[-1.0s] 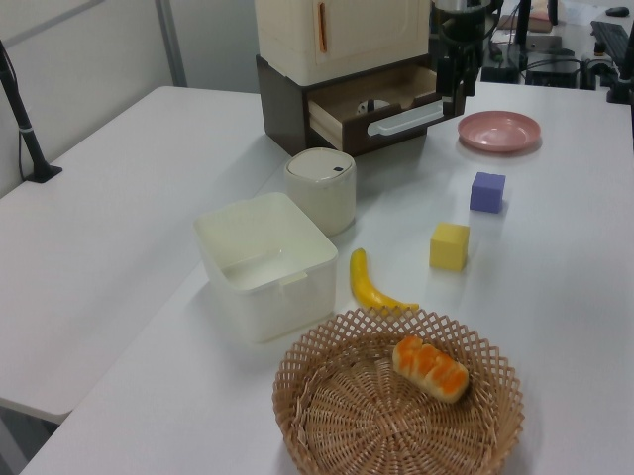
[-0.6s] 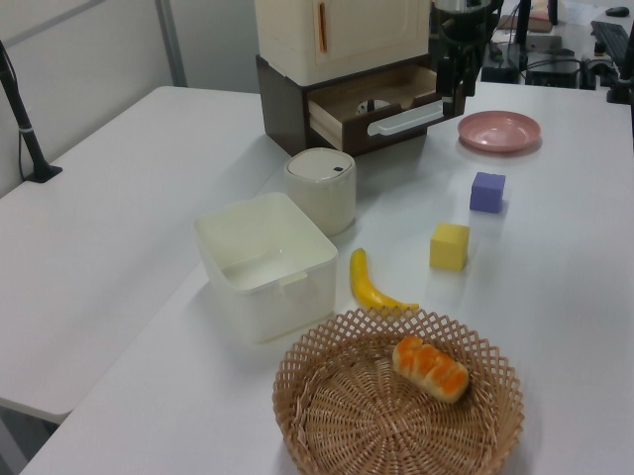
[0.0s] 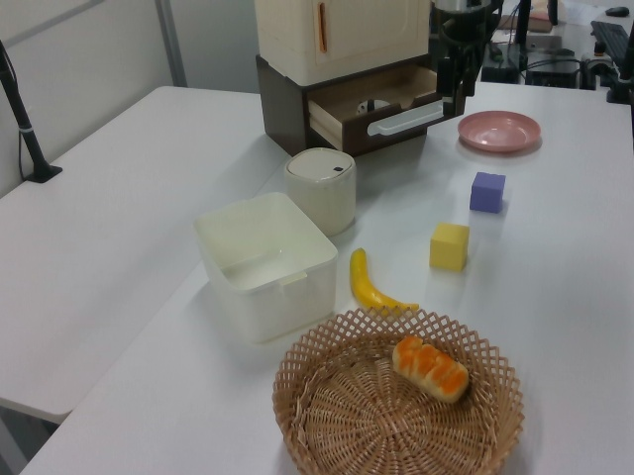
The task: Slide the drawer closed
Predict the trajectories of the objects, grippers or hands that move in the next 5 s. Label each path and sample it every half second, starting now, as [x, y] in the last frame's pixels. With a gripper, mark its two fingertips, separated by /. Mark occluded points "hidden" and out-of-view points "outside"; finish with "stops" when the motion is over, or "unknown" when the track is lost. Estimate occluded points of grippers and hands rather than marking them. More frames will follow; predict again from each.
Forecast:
dark brown drawer with white handle: [384, 103] [384, 103] [384, 103] [384, 103] [384, 103] [382, 101] [370, 93] [358, 84] [349, 78] stops
gripper: [468, 96]/[451, 113] [464, 106]/[455, 115] [461, 112]/[458, 113] [460, 115]/[460, 116] [440, 142]/[439, 142] [421, 136]/[420, 136] [409, 118]/[409, 118] [394, 107]/[394, 107] [389, 97]/[388, 97] [398, 89]/[397, 89] [441, 98]/[437, 103]

